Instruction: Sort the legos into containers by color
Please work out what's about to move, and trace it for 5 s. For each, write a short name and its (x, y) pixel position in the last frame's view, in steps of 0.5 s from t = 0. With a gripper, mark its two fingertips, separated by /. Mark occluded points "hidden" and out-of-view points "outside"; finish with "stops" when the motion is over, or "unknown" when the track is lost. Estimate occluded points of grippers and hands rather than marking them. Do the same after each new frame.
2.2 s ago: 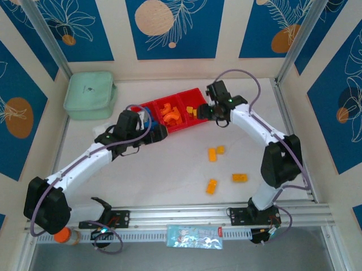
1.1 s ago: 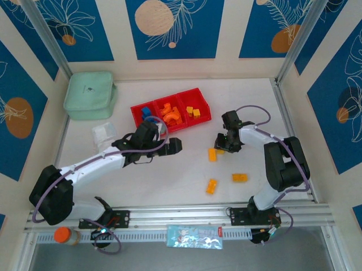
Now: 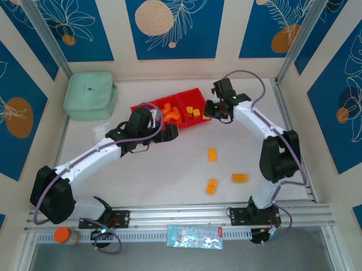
small yellow lego brick: (207, 115) (201, 111) (194, 107) stops
long yellow lego brick: (212, 155) (212, 155) (212, 155) (212, 155) (212, 155) (212, 155) (212, 152) hidden hidden (191, 102) (189, 103)
robot's left gripper: (159, 135)/(176, 132) (152, 133)/(169, 129) (151, 133)/(168, 129) (151, 133)/(168, 129) (158, 149)/(174, 146) (158, 149)/(175, 146) (158, 149)/(175, 146) (158, 145)/(174, 142) (145, 137)/(162, 132) (144, 134)/(160, 129) (144, 134)/(161, 129)
robot's right gripper: (207, 113)/(210, 114) (195, 103)/(198, 104) (192, 105)/(199, 106) (197, 107)/(208, 108) (206, 149)/(220, 149) (207, 157)/(220, 157) (210, 155)/(216, 155) (203, 135)/(208, 134) (193, 103)/(198, 103) (191, 101)/(198, 100) (198, 107)/(209, 107)

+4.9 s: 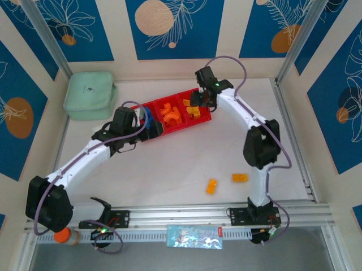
long yellow lego brick: (212, 186) (212, 186) (212, 186) (209, 180) (203, 165) (195, 145) (191, 110) (189, 102) stops
robot's left gripper: (145, 134)/(161, 129) (153, 146)/(169, 143) (161, 160)/(178, 159) (161, 162)/(178, 160) (161, 162)/(178, 160) (155, 151)/(172, 149) (140, 141)/(157, 137) (141, 139)/(158, 134) (144, 138)/(160, 134) (159, 149)/(175, 149) (165, 153)/(181, 153)
robot's right gripper: (195, 103)/(205, 102) (208, 138)/(222, 139) (206, 177)/(222, 178) (205, 184)/(217, 186) (206, 182)/(212, 182) (193, 142)/(198, 142) (189, 108)/(194, 108) (188, 99)/(197, 99) (200, 106)/(212, 107) (216, 149)/(234, 155) (227, 174)/(246, 185)

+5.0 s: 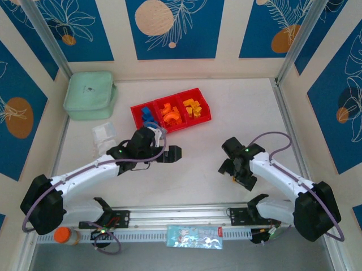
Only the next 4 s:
long yellow lego brick: (240, 178) (239, 178) (232, 165) (224, 153) (214, 136) (199, 115) (189, 102) stops
robot's left gripper: (165, 153)/(181, 153) (164, 153)/(180, 154) (164, 153)/(180, 154) (163, 153)/(179, 153) (147, 145)/(164, 143) (134, 145)/(152, 139) (133, 145)/(150, 139) (106, 135)/(125, 127) (97, 143)/(117, 140)
robot's right gripper: (227, 174)/(246, 185) (226, 169)/(242, 181) (229, 170)/(237, 176) (227, 164)/(233, 167) (204, 128)/(209, 129) (190, 103)/(196, 103) (187, 99)/(199, 98) (229, 106)/(248, 110) (233, 128)/(251, 130)

